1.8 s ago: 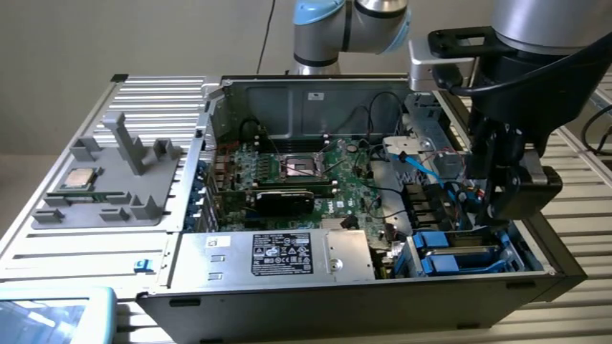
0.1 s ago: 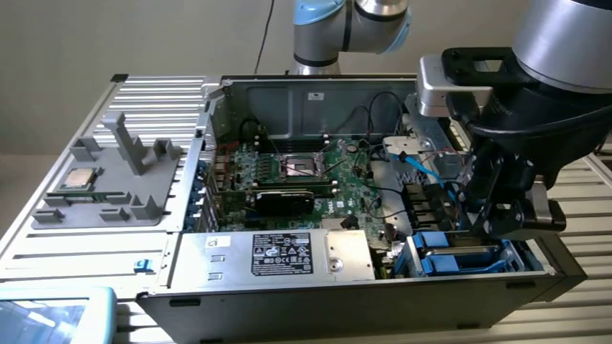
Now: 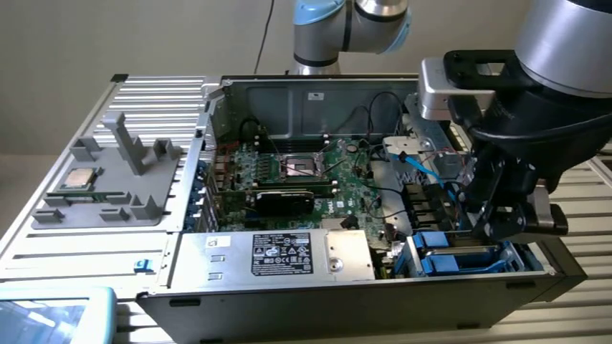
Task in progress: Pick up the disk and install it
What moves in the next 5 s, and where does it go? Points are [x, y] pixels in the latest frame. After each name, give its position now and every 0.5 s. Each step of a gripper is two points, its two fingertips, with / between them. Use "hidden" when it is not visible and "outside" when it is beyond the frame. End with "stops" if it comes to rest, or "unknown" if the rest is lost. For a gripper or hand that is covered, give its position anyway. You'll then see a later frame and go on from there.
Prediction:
gripper: [477, 199]/[486, 234] [479, 209]/[487, 245] [484, 214]/[492, 251] [490, 215]/[499, 252] [486, 217]/[497, 254] [481, 215]/[494, 252] [481, 214]/[493, 250] [478, 211]/[492, 247] [479, 214]/[491, 243] [481, 214]/[494, 241] [486, 215]/[500, 241]

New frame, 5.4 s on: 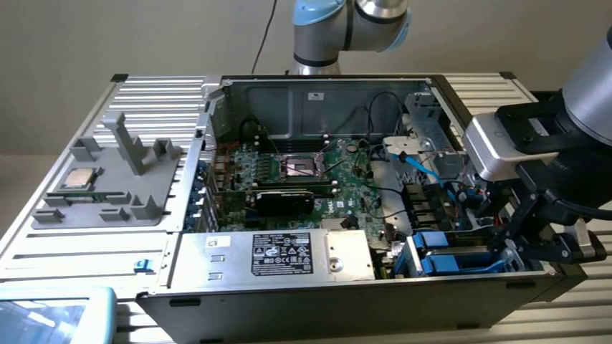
gripper: [486, 214]/[500, 241] [483, 215]/[498, 242] [478, 217]/[494, 243] [475, 219]/[493, 244] [481, 218]/[499, 243] [479, 215]/[498, 240] [477, 215]/[495, 239] stops

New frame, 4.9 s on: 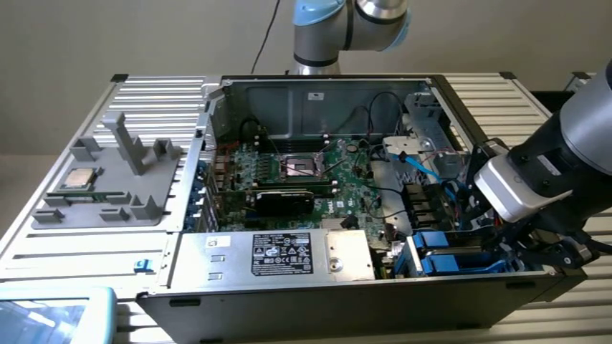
gripper: [474, 217]/[491, 241] [476, 221]/[488, 238] [480, 227]/[483, 232] [482, 224]/[486, 230] [487, 226]/[491, 231] [491, 232]/[495, 237] [489, 230]/[494, 235] [487, 228]/[492, 233] [484, 226]/[489, 231] stops

